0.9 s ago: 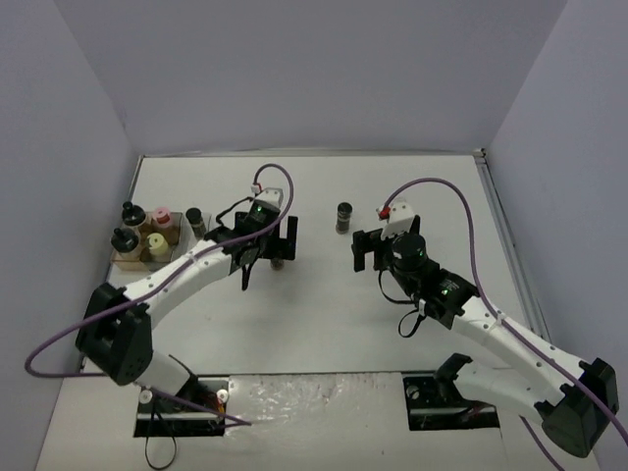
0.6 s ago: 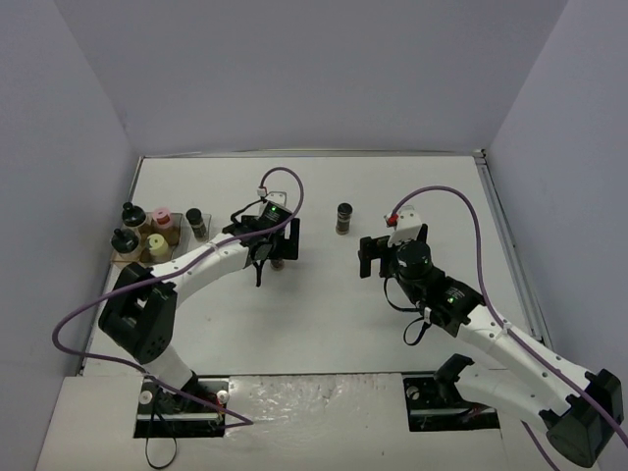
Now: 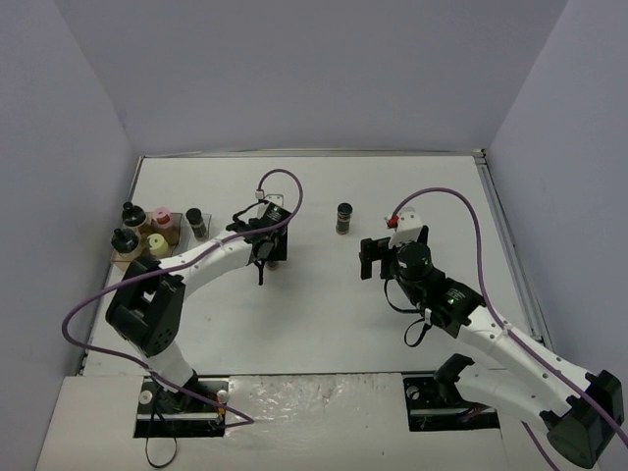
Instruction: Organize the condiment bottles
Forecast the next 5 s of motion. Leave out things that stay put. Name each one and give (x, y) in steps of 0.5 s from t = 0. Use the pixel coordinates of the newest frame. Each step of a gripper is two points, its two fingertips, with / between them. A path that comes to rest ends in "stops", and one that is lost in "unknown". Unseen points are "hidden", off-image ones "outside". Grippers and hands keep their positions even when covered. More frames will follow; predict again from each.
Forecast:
black-capped spice jar: (272, 253) (203, 219) (194, 232) (195, 236) (195, 236) (195, 236) hidden hidden hidden hidden (195, 236)
black-capped spice jar: (343, 218) (343, 218) (343, 218) (343, 218) (343, 218) (343, 218) (341, 218) (301, 246) (289, 254) (276, 262) (273, 264)
robot's left gripper: (267, 252)/(278, 253) (191, 215)/(202, 211) (188, 231)/(199, 227) (189, 236)/(203, 230) (182, 240)/(211, 229) (180, 234)/(215, 228) (182, 235)/(216, 232) (183, 236)/(217, 232) (185, 235)/(219, 232) (199, 235)/(232, 234) (251, 249)/(282, 253)
robot's right gripper: (361, 254)/(396, 246) (364, 254)/(399, 245) (365, 254)/(400, 246) (364, 255)/(399, 247) (356, 250)/(390, 242) (338, 216)/(367, 208) (330, 214)/(344, 209) (297, 240)/(305, 234) (260, 269)/(270, 257) (268, 270)/(291, 246) (354, 237)/(389, 223)

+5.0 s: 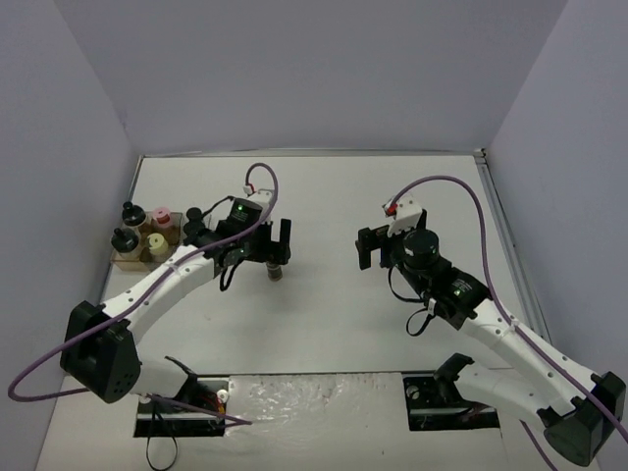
black-capped spice jar: (273, 264) (273, 264) (266, 265) (197, 240) (183, 244) (187, 251) stops
robot's left gripper: (259, 250)/(290, 255) (266, 261)/(289, 265) (255, 257)/(266, 258) (178, 234)/(190, 231) (180, 245)/(191, 242) (189, 253)/(203, 249) (183, 259)/(208, 253) (160, 234)/(197, 225) (112, 234)/(159, 225) (92, 251)/(141, 240) (97, 261)/(144, 248)
robot's right gripper: (357, 242)/(392, 230) (361, 248)/(397, 237) (362, 248)/(397, 237) (363, 248)/(398, 237) (363, 249)/(398, 238) (363, 249)/(398, 239) (364, 248)/(399, 238) (375, 236)/(413, 227) (444, 207)/(490, 207) (464, 214)/(513, 216) (464, 219)/(512, 221)

